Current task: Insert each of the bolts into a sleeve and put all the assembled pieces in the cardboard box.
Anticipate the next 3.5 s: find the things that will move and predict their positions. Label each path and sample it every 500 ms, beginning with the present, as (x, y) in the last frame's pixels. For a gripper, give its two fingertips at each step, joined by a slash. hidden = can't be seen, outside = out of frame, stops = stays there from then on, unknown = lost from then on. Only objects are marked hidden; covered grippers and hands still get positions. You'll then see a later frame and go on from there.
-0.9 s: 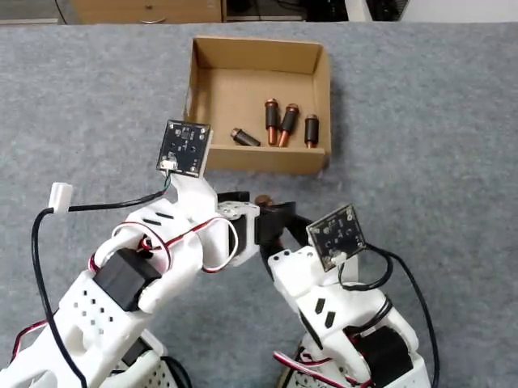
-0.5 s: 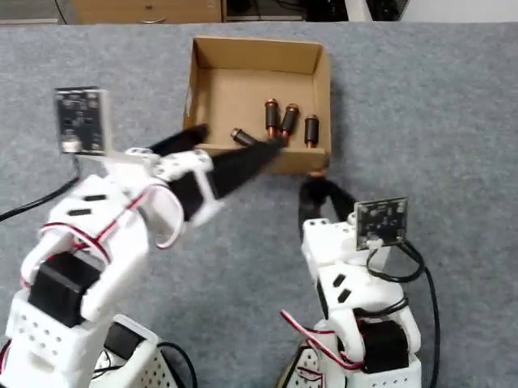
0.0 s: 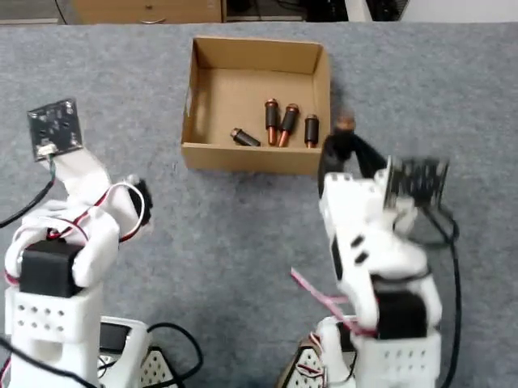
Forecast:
copper bolt in black sleeve: (342, 141) (337, 55) (306, 100) (296, 119) (295, 123) (296, 127) stops
copper bolt in black sleeve: (272, 121) (272, 121) (272, 121) (272, 121) (272, 121) (257, 120) stops
left gripper: (134, 198)/(147, 202) (134, 246)/(151, 254) (136, 262)/(153, 271) (137, 271)/(153, 281) (137, 272)/(153, 282) stops
right gripper: (332, 137)/(351, 134) (324, 55)/(346, 53) (299, 98)/(315, 96) (289, 118)/(305, 117) (287, 119)/(309, 118) (316, 74)/(349, 73) (352, 106)/(391, 99) (321, 181)/(352, 177)

